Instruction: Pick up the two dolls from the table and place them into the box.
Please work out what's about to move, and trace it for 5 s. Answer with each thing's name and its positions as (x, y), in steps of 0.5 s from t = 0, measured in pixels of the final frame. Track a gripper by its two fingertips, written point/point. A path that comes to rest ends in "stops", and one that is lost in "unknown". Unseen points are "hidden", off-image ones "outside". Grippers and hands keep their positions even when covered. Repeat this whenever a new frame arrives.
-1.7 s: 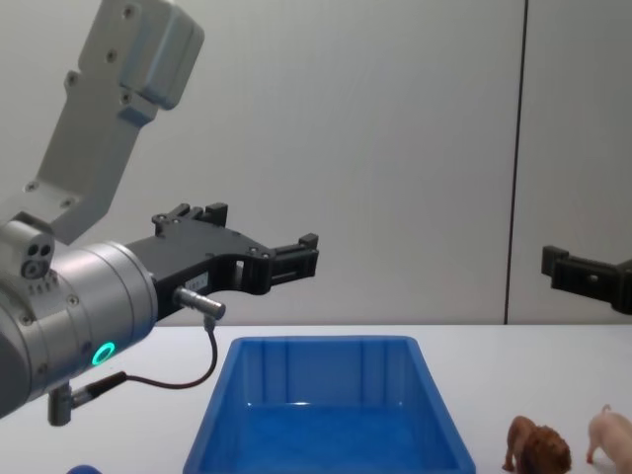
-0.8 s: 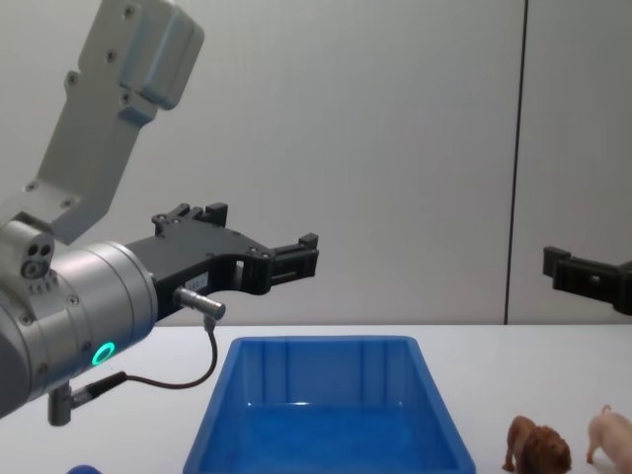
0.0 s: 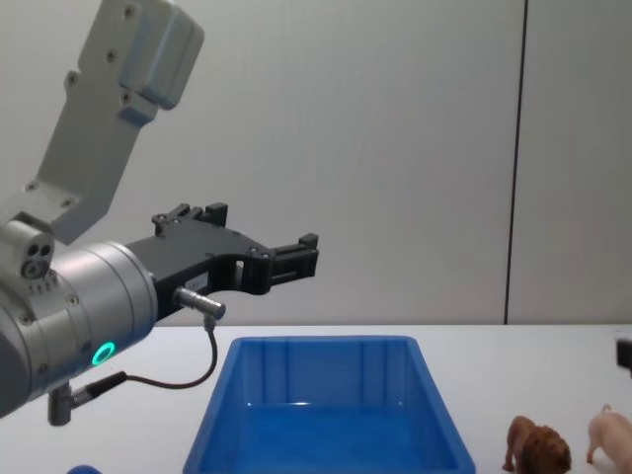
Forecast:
pink toy pig: (618, 442) (622, 439) (626, 436) (618, 434) (608, 396) (571, 317) (467, 296) (393, 341) (328, 399) (264, 456) (264, 456)
right gripper: (622, 354)/(630, 336) (617, 401)/(630, 383) (611, 449)/(630, 430) (611, 460)/(630, 446) (606, 410)/(630, 402) (565, 323)/(602, 317) (460, 299)/(497, 294) (440, 313)/(489, 303) (445, 331)/(507, 316) (449, 349)/(525, 329) (490, 407)/(567, 387)

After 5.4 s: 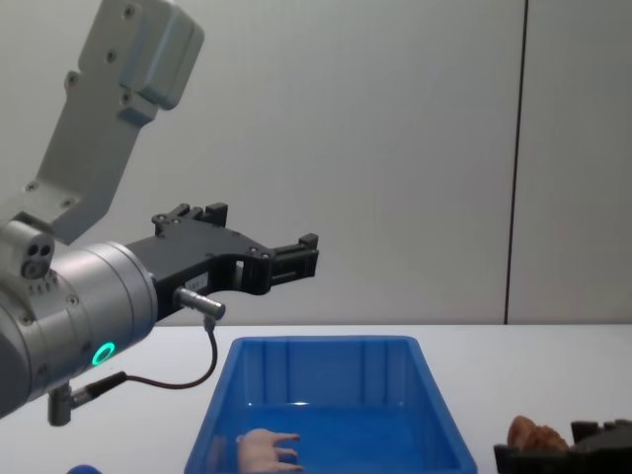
brown toy lion: (537, 451) (537, 451) (529, 399) (487, 337) (383, 348) (309, 433) stops
left gripper: (219, 214)/(310, 251) (219, 214)/(310, 251) (219, 214)/(310, 251) (219, 214)/(310, 251) (219, 214)/(310, 251) (219, 214)/(310, 251) (219, 214)/(310, 251) (199, 229)/(291, 267) (139, 281)/(234, 321) (87, 354)/(183, 388) (68, 409)/(165, 431)
right gripper: (501, 459)/(578, 435) (521, 467)/(574, 449) (518, 403)/(565, 389) (481, 333)/(524, 323) (402, 294)/(453, 282) (387, 307)/(454, 291) (447, 314)/(518, 295) (489, 318)/(560, 299) (505, 320)/(576, 300) (510, 320)/(581, 300) (511, 320)/(582, 301)

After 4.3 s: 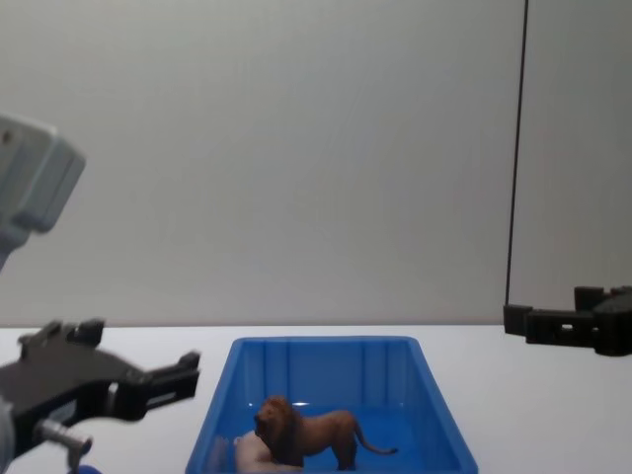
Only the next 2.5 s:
round blue toy: (84, 472) (84, 472) (84, 472) (84, 472) (97, 437) (174, 356)
left gripper: (94, 332)/(191, 370) (76, 387)/(172, 414) (58, 442)/(154, 457) (59, 470)/(127, 472) (79, 436)/(128, 446) (158, 355)/(206, 371)

